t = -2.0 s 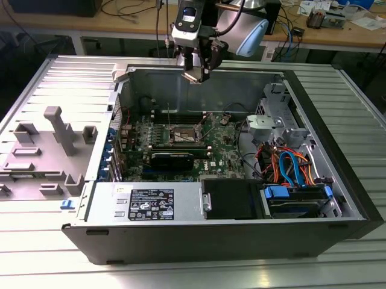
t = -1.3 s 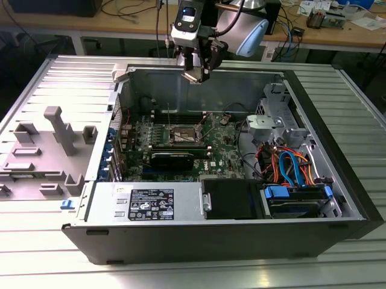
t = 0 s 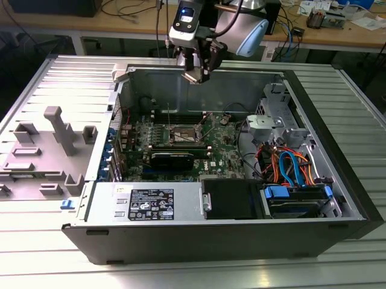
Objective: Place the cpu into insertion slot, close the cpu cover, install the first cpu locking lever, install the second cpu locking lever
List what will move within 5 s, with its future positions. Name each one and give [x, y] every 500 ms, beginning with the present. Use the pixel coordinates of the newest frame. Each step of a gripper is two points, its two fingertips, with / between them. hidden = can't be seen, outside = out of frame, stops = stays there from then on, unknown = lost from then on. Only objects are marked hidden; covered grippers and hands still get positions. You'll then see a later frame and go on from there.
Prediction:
gripper: [204, 80]/[190, 71] [204, 80]/[191, 71] [204, 80]/[191, 71] [204, 80]/[191, 71] [203, 81]/[191, 71] [202, 81]/[190, 72] [201, 82]/[191, 72] [200, 83]/[191, 73] [199, 84]/[190, 74] [198, 86]/[191, 75] [197, 88]/[192, 76]

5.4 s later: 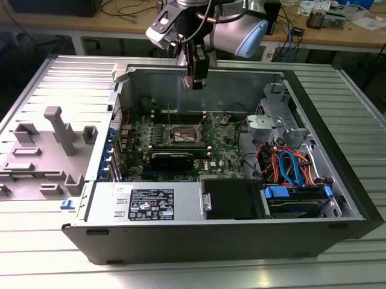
silver square CPU: [194, 82] [194, 84] [193, 85] [192, 86] [191, 88] [191, 90] [192, 92] [191, 93] stops
gripper: [197, 88]/[192, 77] [196, 89]/[192, 78] [195, 90]/[193, 79] [192, 92]/[190, 81] [191, 93]/[190, 81] [191, 96]/[190, 84] [192, 98]/[191, 87] stops

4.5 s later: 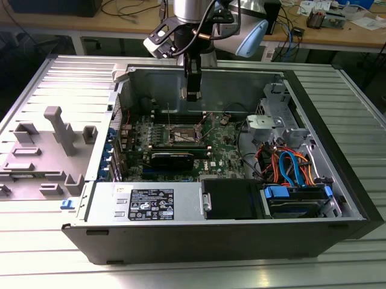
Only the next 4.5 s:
silver square CPU: [191, 94] [191, 95] [191, 97] [190, 100] [189, 102] [188, 104] stops
gripper: [191, 100]/[190, 89] [191, 100]/[190, 89] [191, 104]/[190, 93] [190, 106]/[188, 94] [189, 108]/[188, 96] [189, 110]/[188, 98] [189, 113]/[187, 101] stops

